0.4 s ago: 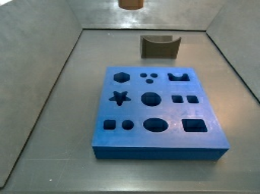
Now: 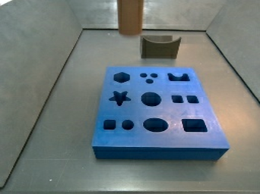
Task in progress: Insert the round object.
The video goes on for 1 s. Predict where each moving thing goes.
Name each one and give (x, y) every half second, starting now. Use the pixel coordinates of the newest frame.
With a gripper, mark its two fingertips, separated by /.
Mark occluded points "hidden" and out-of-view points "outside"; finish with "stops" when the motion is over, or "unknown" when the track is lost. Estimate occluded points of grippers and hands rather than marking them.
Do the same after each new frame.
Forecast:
brown cylinder: (130, 17) (144, 41) (154, 73)
gripper: outside (129, 44)/(159, 45) (141, 75)/(167, 75)

